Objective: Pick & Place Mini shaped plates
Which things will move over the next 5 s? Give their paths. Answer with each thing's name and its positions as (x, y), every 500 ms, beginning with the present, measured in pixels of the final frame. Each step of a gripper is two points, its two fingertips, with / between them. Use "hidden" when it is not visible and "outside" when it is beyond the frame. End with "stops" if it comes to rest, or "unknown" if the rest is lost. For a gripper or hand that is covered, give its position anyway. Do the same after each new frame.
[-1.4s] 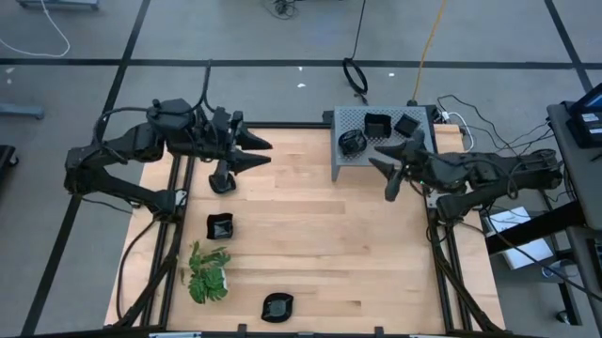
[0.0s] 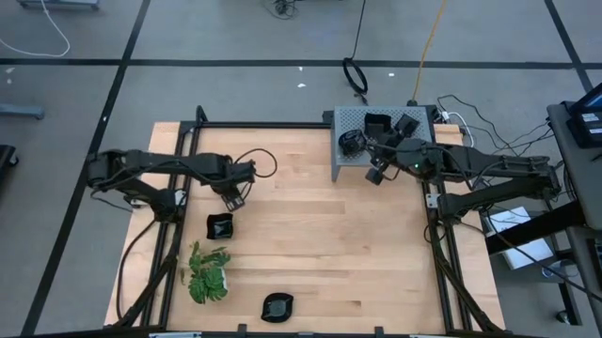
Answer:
small black leaf-shaped plate: (222, 183) (241, 186) (260, 189) (299, 199) (315, 207) (321, 212) stops
black square mini plate: (220, 226) (220, 226) (220, 226) (220, 226) (220, 226) (220, 226) (220, 226) (220, 226) (220, 226) (220, 226) (240, 216)
robot's left gripper: (225, 186)/(230, 194) (225, 184)/(229, 192) (243, 195)/(243, 195) (304, 213)/(304, 213) (314, 218)/(314, 218) (323, 209)/(323, 217) (261, 214)/(265, 220) (226, 221)/(232, 226) (224, 229)/(235, 234) (223, 225)/(233, 229) (228, 231)/(228, 231)
robot's right gripper: (363, 144)/(369, 135) (362, 147)/(367, 138) (361, 147)/(367, 138) (358, 145)/(364, 137) (351, 153)/(357, 146) (351, 152)/(357, 144) (350, 158)/(354, 150) stops

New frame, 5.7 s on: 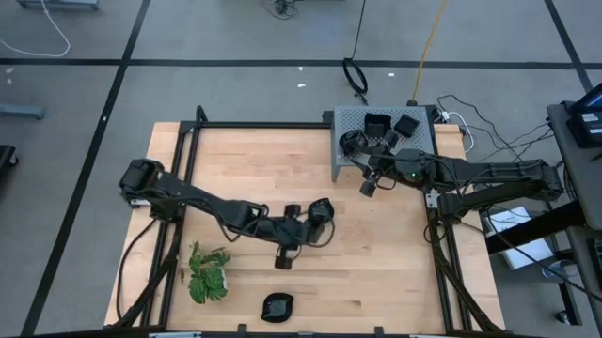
black square mini plate: (309, 230) (324, 239) (326, 235) (326, 235) (326, 235) (326, 235) (326, 235) (326, 235) (326, 235) hidden hidden
black leaf-shaped mini plate: (277, 307) (277, 307) (277, 307) (277, 307) (277, 307) (278, 313) (278, 313) (288, 296) (333, 258) (338, 274) (338, 268)
robot's left gripper: (309, 243)/(309, 243) (322, 251)/(321, 252) (322, 242)/(321, 247) (330, 261)/(329, 272) (279, 297)/(278, 307) (274, 297)/(275, 307) (276, 297)/(276, 302) (286, 285)/(286, 285) (329, 246)/(329, 247) (337, 260)/(337, 260) (334, 254)/(334, 257)
robot's right gripper: (350, 159)/(354, 150) (351, 156)/(355, 147) (353, 160)/(357, 151) (356, 163)/(360, 154) (354, 165)/(358, 156) (354, 165)/(358, 156) (354, 166)/(358, 157) (355, 166)/(359, 158) (355, 166)/(359, 157) (362, 161)/(366, 152) (364, 159)/(369, 151)

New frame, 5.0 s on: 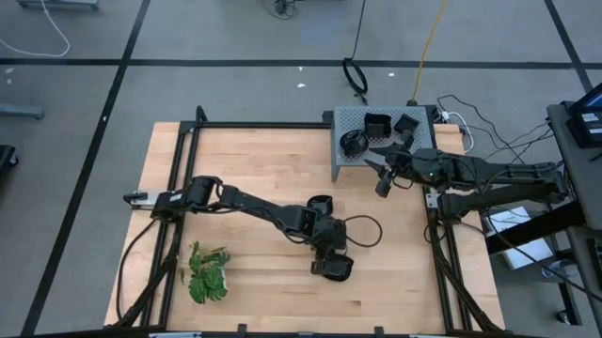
black square mini plate: hidden (326, 235) (326, 234) (326, 233) (326, 233) (325, 231) (326, 224) (331, 201) (339, 176) (360, 143) (381, 109)
robot's left gripper: (334, 254)/(334, 257) (339, 240)/(339, 246) (317, 211)/(319, 218) (288, 186)/(289, 193) (244, 171)/(244, 178) (202, 143)/(203, 151) (207, 154)/(207, 161) (221, 170)/(221, 176) (230, 174)/(230, 180) (235, 180)/(235, 185) (235, 180)/(235, 186)
robot's right gripper: (364, 159)/(369, 151) (360, 180)/(362, 170) (351, 207)/(349, 198) (346, 234)/(342, 226) (338, 243)/(334, 235) (335, 239)/(331, 232) (334, 237)/(332, 234) (333, 230)/(333, 230) (343, 188)/(343, 188) (368, 140)/(368, 140) (377, 124)/(377, 124)

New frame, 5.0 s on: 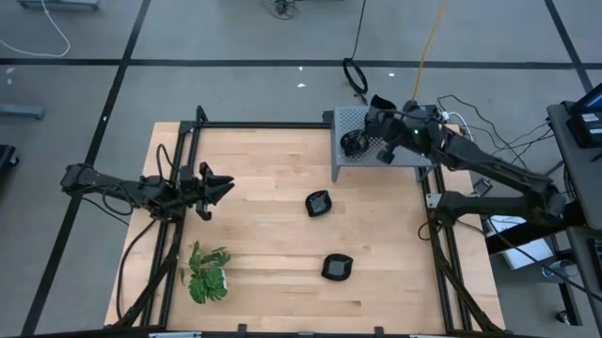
small black leaf-shaped plate: (318, 204) (318, 204) (318, 204) (318, 204) (318, 204) (318, 204) (318, 204) (314, 201) (332, 168) (354, 144) (354, 140)
black square mini plate: (381, 109) (379, 115) (378, 121) stops
robot's right gripper: (377, 124)/(377, 124) (379, 129)/(379, 129) (375, 132)/(378, 126) (350, 164)/(351, 156) (332, 215)/(329, 207) (322, 221)/(319, 214) (321, 218)/(318, 213) (316, 211)/(316, 211) (332, 182)/(332, 182) (354, 156)/(354, 156) (354, 152)/(354, 152)

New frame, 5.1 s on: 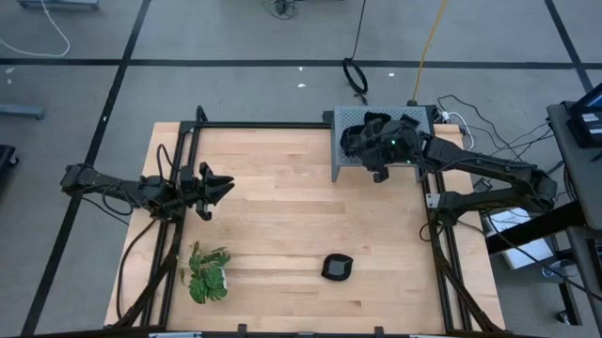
black leaf-shaped mini plate: (337, 267) (337, 267) (337, 267) (337, 267) (337, 267) (336, 267) (331, 264) (321, 230) (335, 170) (356, 130) (365, 122)
robot's right gripper: (355, 150)/(355, 150) (355, 151)/(354, 147) (356, 150)/(356, 143) (350, 222)/(348, 216) (339, 259)/(338, 251) (330, 263)/(329, 256) (328, 257)/(328, 257) (317, 221)/(317, 221) (335, 156)/(335, 156) (367, 118)/(367, 118) (377, 122)/(377, 122)

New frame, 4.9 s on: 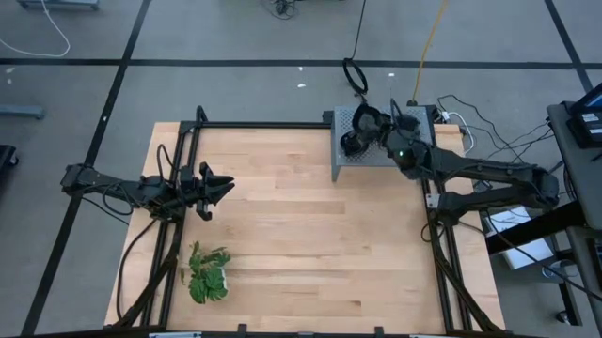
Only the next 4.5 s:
black leaf-shaped mini plate: (366, 120) (363, 126) (357, 132) (354, 135) (354, 141) stops
robot's right gripper: (377, 116)/(377, 116) (374, 130)/(374, 130) (369, 131)/(369, 131) (368, 131)/(368, 131) (364, 129)/(369, 129) (358, 116)/(366, 114) (385, 105)/(392, 100) (399, 129)/(404, 123) (394, 141)/(399, 135) (404, 145)/(407, 140)

